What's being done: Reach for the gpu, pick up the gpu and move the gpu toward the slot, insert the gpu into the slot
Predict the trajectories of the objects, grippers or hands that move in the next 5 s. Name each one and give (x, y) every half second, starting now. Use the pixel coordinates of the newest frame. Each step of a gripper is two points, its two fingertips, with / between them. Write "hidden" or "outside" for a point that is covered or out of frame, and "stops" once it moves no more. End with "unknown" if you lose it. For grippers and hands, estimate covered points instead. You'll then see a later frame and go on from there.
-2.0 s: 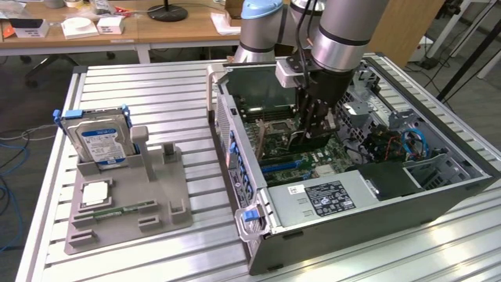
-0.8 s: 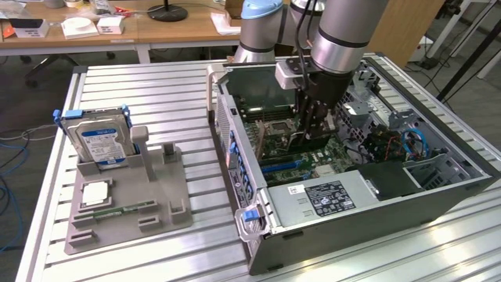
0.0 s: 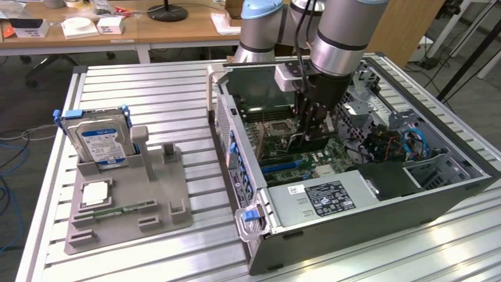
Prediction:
graphics card: (290, 143) (289, 144) (288, 145) (286, 147) (283, 148) (282, 149) (280, 150) (279, 150) stops
gripper: (301, 139)/(304, 145) (300, 140)/(303, 146) (298, 142)/(301, 148) (295, 143)/(298, 149) (293, 144)/(296, 150) (292, 145)/(295, 151) (291, 146)/(293, 152) (289, 147)/(292, 153) stops

